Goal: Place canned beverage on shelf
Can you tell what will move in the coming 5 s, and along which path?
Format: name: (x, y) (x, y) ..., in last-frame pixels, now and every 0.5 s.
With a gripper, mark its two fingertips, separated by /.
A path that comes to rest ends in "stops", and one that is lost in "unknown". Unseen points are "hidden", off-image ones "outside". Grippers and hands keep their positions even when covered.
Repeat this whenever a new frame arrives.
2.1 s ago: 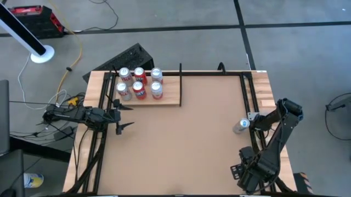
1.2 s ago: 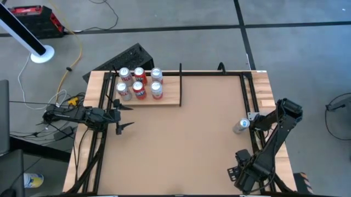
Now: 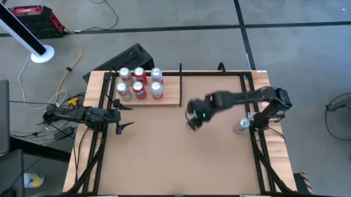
slim blue and silver can: (192, 123) (196, 105) (199, 105) (198, 104) (198, 103) (198, 102) (198, 102) (198, 102) (198, 102) (199, 102) (197, 93)
robot's right gripper: (194, 126)/(201, 121) (197, 107)/(203, 103) (197, 107)/(203, 100) (190, 97)/(198, 89) (195, 95)/(205, 86) (196, 100)/(206, 93) (193, 100)/(204, 95) (193, 101)/(204, 96) (192, 102)/(204, 98) (196, 102)/(205, 99) (197, 94)/(203, 92)

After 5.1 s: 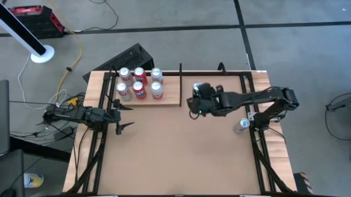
slim blue and silver can: (196, 91) (186, 85) (211, 88) (216, 79) (216, 79) (216, 79) (215, 80) (214, 83) (214, 86) (213, 109) (221, 156)
robot's right gripper: (195, 89)/(202, 87) (187, 70)/(193, 67) (192, 100)/(193, 99) (212, 104)/(213, 103) (216, 102)/(218, 101) (205, 83)/(211, 79) (213, 83)/(217, 76) (214, 86)/(217, 78) (214, 88)/(218, 82) (211, 114)/(217, 108) (217, 160)/(225, 155)

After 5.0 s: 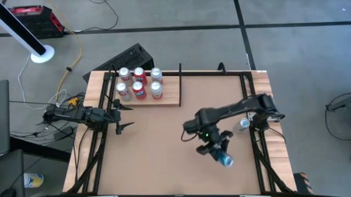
slim blue and silver can: (221, 156) (213, 156) (211, 154) (211, 153) (213, 162) (213, 173) hidden hidden hidden hidden (221, 145)
robot's right gripper: (217, 160)/(225, 155) (211, 162)/(218, 158) (207, 159)/(215, 155) (208, 158)/(216, 153) (208, 158)/(217, 152) (207, 151)/(216, 143) (208, 196)/(209, 194) (211, 192)/(211, 192) (210, 173)/(210, 173) (227, 158)/(229, 157) (215, 144)/(222, 139)

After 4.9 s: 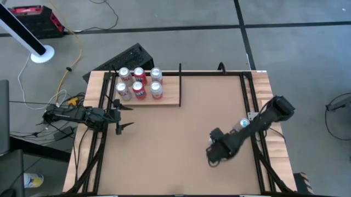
slim blue and silver can: (220, 145) (222, 142) (222, 140) (223, 137) (224, 134) (226, 133) (228, 134) (221, 136) (215, 138) stops
robot's right gripper: (217, 145)/(223, 140) (213, 140)/(220, 134) (217, 146)/(225, 141) (227, 146)/(235, 141) (222, 135)/(228, 128) (221, 132)/(226, 125) (228, 138)/(231, 130) (219, 141)/(222, 133) (211, 140)/(216, 131) (217, 145)/(223, 135) (215, 144)/(220, 135)

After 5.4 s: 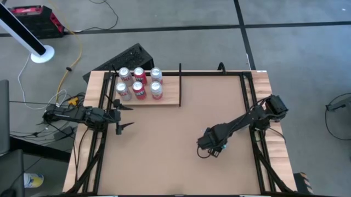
slim blue and silver can: (214, 140) (218, 144) (218, 150) (207, 147) (207, 148) (206, 148) (204, 152) (202, 150) hidden (202, 149) (202, 149)
robot's right gripper: (219, 146)/(223, 138) (219, 152)/(227, 145) (214, 155)/(225, 152) (204, 150)/(214, 149) (206, 152)/(215, 150) (204, 153)/(216, 150) (199, 150)/(210, 148) (192, 141)/(202, 137) (196, 138)/(203, 127) (200, 154)/(206, 141) (202, 153)/(207, 141)

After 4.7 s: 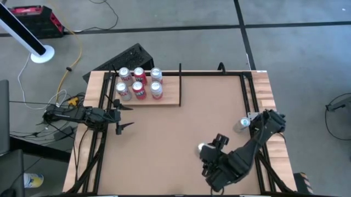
slim blue and silver can: (202, 149) (202, 149) (202, 149) (202, 149) (201, 149) (201, 149) (201, 148) (201, 148) (196, 145) (186, 127) (176, 95)
robot's right gripper: (203, 156)/(208, 143) (205, 148)/(211, 136) (206, 153)/(208, 140) (197, 153)/(200, 140) (199, 154)/(200, 141) (200, 154)/(201, 141) (201, 153)/(202, 141) (201, 153)/(202, 141) (198, 152)/(199, 142) (182, 133)/(184, 123) (174, 99)/(178, 89)

